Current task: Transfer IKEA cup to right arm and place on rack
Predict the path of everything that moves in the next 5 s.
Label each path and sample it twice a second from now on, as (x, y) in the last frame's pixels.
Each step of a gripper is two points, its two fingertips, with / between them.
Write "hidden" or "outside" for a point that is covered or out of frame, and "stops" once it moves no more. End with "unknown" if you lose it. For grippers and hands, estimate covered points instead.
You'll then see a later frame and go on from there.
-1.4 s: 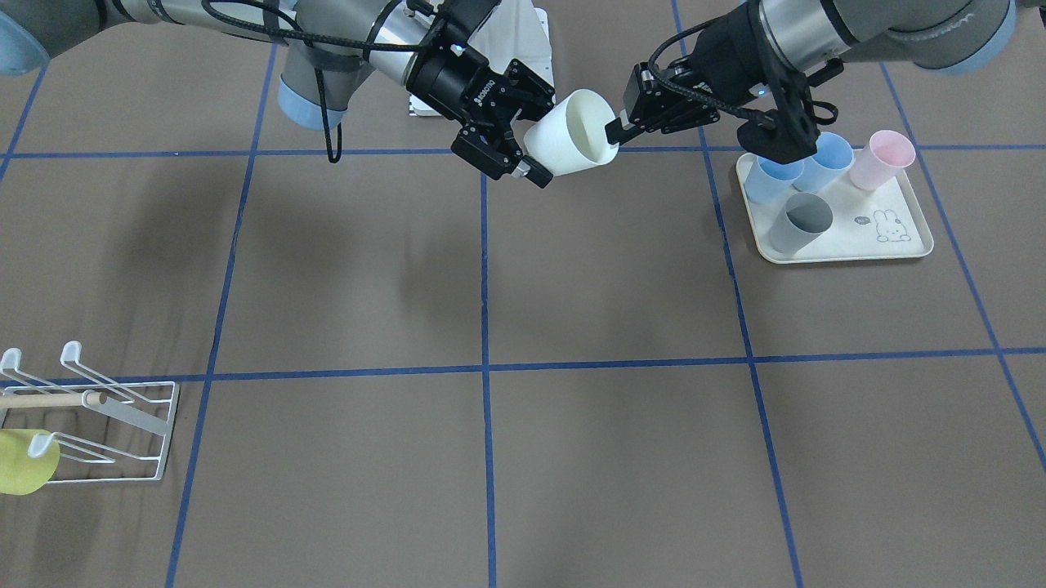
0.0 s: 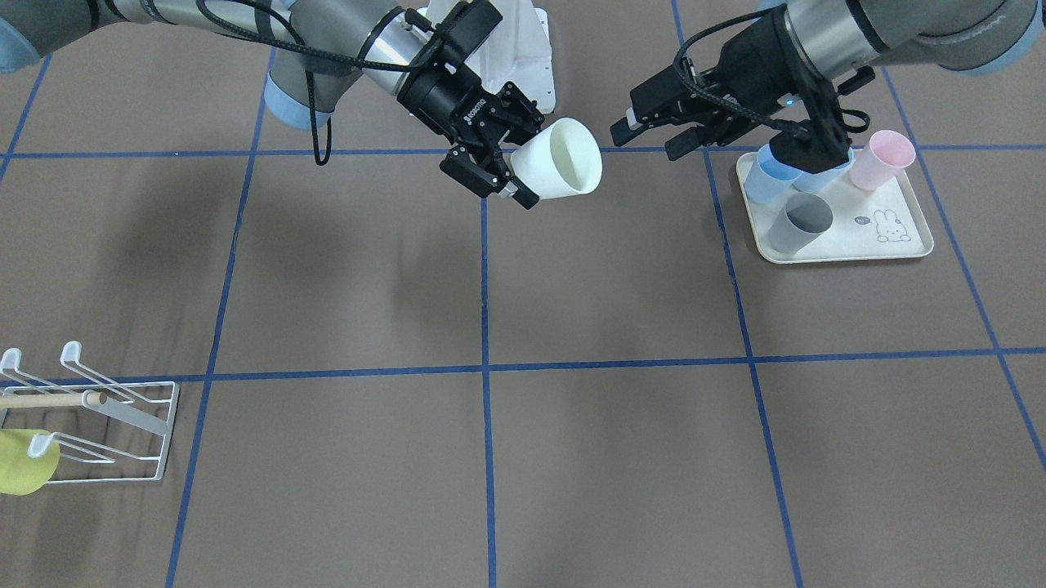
white cup: (556, 160) (423, 203) (290, 245) (157, 288) hidden hidden hidden hidden hidden hidden hidden
robot's left gripper: (664, 152)/(614, 136) (756, 203)/(711, 193) (886, 240)/(836, 230) (1019, 242)/(959, 228) (1040, 241)/(979, 227) (1040, 241)/(979, 226) stops
robot's right gripper: (557, 167)/(536, 201) (478, 207)/(446, 237) (360, 233)/(317, 264) (170, 270)/(117, 307) outside outside outside outside outside outside outside

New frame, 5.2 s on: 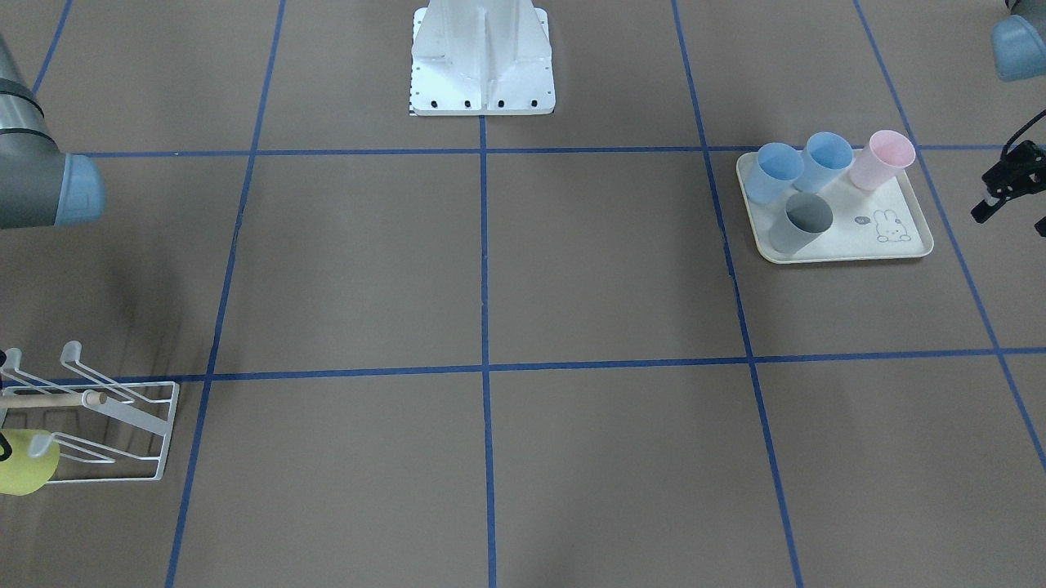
robot's left gripper: (1036, 233)/(977, 219) (1036, 233)/(977, 219) (1035, 233)/(977, 219) (1035, 233)/(976, 220) (1034, 234)/(976, 220) (1034, 234)/(975, 220) (1036, 232)/(976, 217) (1037, 217)/(973, 199) (994, 197)/(936, 177) (915, 217)/(857, 208) (857, 213)/(805, 208)
robot's right gripper: outside outside outside outside outside outside outside outside (87, 262)/(5, 322) (223, 214)/(153, 267) (236, 213)/(169, 264)

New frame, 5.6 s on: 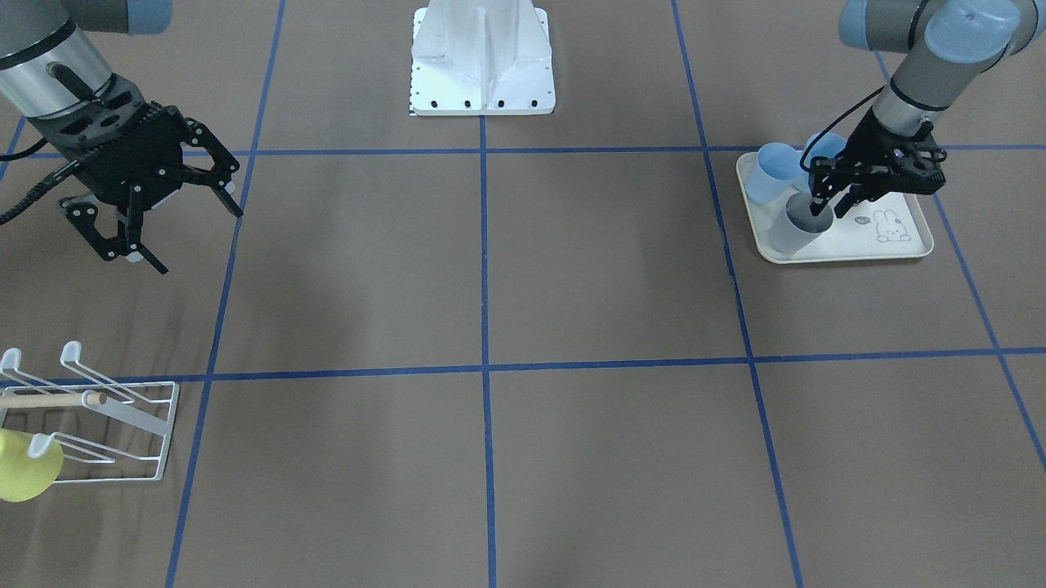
grey cup: (799, 224) (807, 219) (814, 214) (821, 210) (770, 191) (711, 170) (653, 149) (603, 131) (580, 125) (557, 118) (535, 113)
robot's left gripper: (837, 215)/(812, 212) (831, 214)/(822, 213) (826, 212)/(825, 212) (851, 204)/(850, 204) (822, 201)/(821, 201) (757, 173)/(756, 173) (691, 144)/(690, 144) (642, 130)/(641, 130) (610, 128)/(609, 128) (585, 120)/(584, 119) (575, 115)/(574, 115)
robot's right gripper: (236, 216)/(168, 268) (236, 218)/(169, 269) (238, 219)/(170, 270) (251, 219)/(186, 270) (309, 227)/(255, 278) (377, 220)/(334, 270) (453, 186)/(416, 234) (488, 165)/(458, 211) (508, 143)/(482, 187) (514, 141)/(490, 183) (518, 136)/(491, 182)

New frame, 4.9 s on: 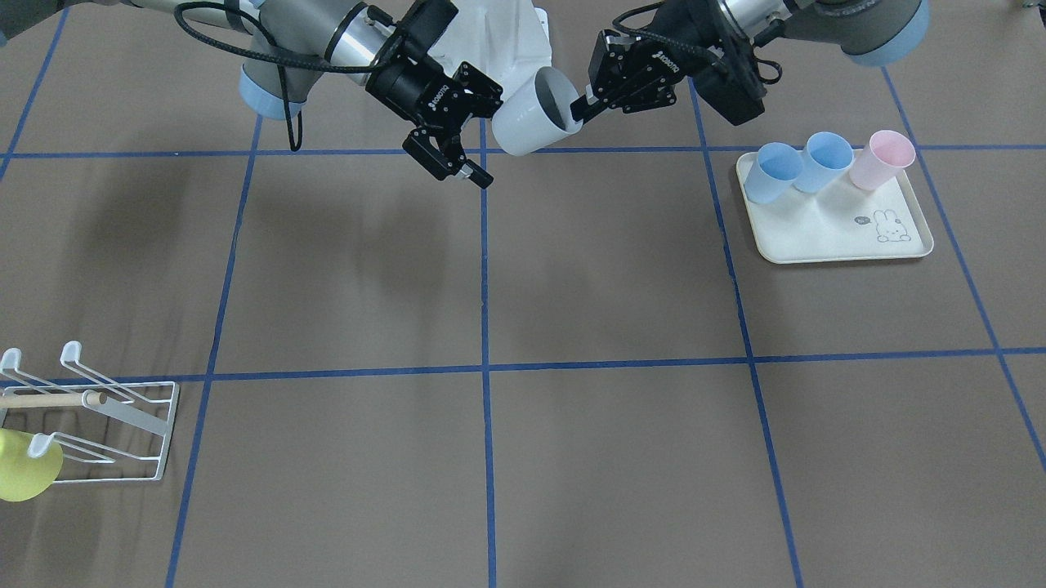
grey cup: (536, 113) (529, 120) (525, 125) (523, 129) (520, 128) (518, 127) (517, 128) (517, 129) (486, 154) (439, 193) (392, 232)
robot's left gripper: (576, 116)/(575, 115) (569, 120)/(568, 120) (566, 129)/(565, 128) (561, 131)/(560, 130) (557, 130)/(556, 129) (557, 130)/(556, 130) (556, 131)/(555, 130) (553, 131)/(550, 129) (591, 146)/(547, 119) (661, 179)/(612, 155) (791, 228)/(738, 210)
robot's right gripper: (518, 136)/(491, 183) (522, 135)/(494, 181) (526, 133)/(497, 178) (526, 136)/(495, 179) (526, 138)/(497, 179) (528, 140)/(502, 176) (527, 144)/(505, 175) (526, 145)/(504, 176) (525, 147)/(503, 179) (505, 169)/(478, 199) (433, 223)/(394, 252)

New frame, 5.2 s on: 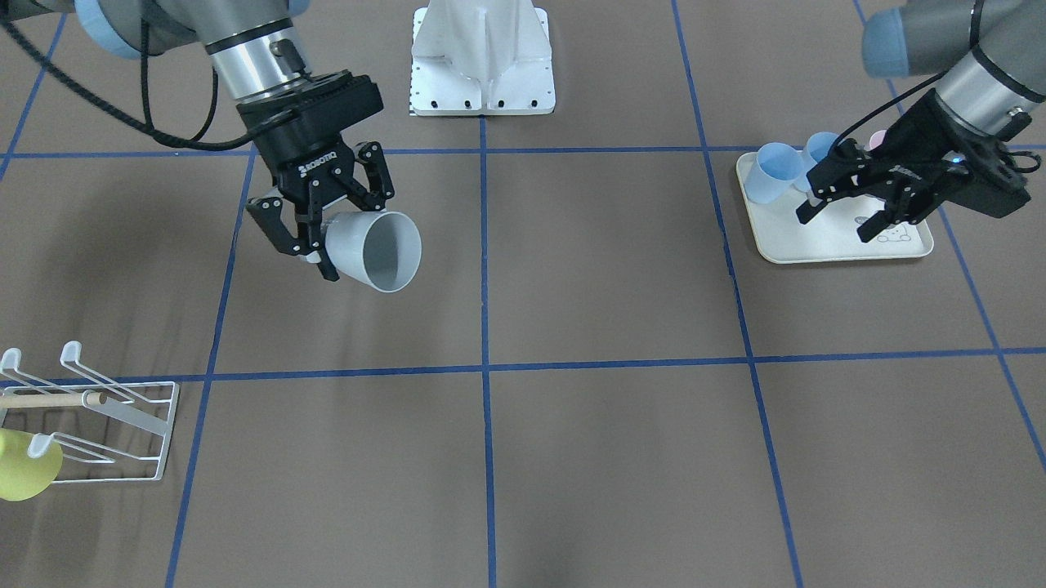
grey cup: (371, 250) (241, 293) (111, 337) (56, 378) (29, 419) (8, 452) (14, 452) (21, 452) (33, 451) (48, 450) (63, 448)
robot's left gripper: (853, 236)/(797, 218) (955, 230)/(895, 208) (993, 208)/(936, 182) stops
robot's right gripper: (384, 247)/(339, 277) (253, 281)/(200, 317) (109, 319)/(52, 361) outside outside outside outside outside outside outside outside

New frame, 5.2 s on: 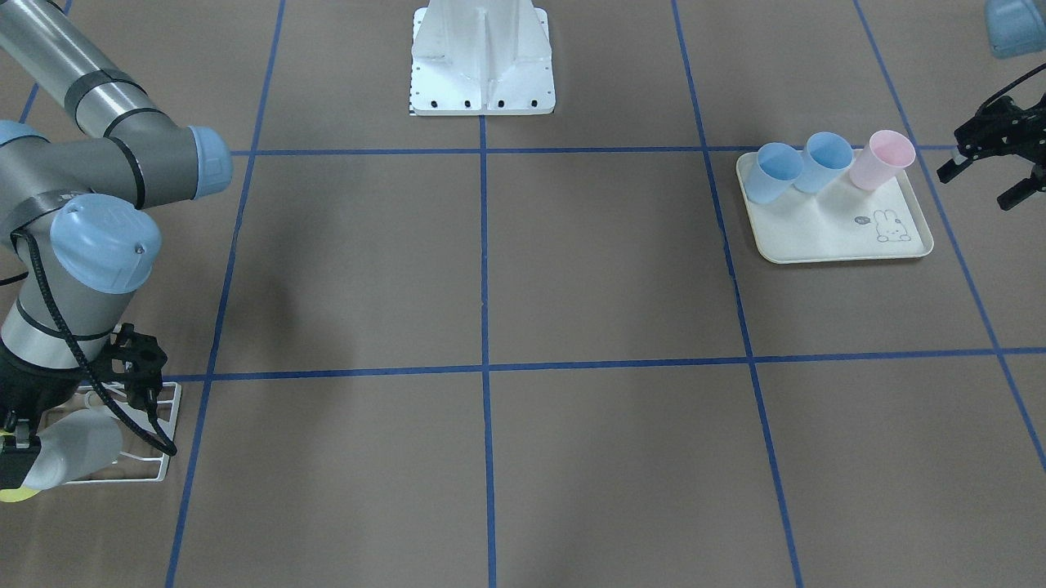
robot's left gripper: (998, 205)/(942, 179) (998, 205)/(942, 179) (1010, 204)/(951, 181) (1043, 207)/(977, 194) (1003, 201)/(941, 193) (963, 169)/(908, 161) (946, 161)/(893, 152) (953, 162)/(901, 152) (946, 163)/(897, 152) (916, 164)/(905, 162) (908, 161)/(906, 161)
robot's right gripper: outside outside outside (73, 303)/outside (200, 238)/(122, 297) (241, 228)/(174, 284) stops

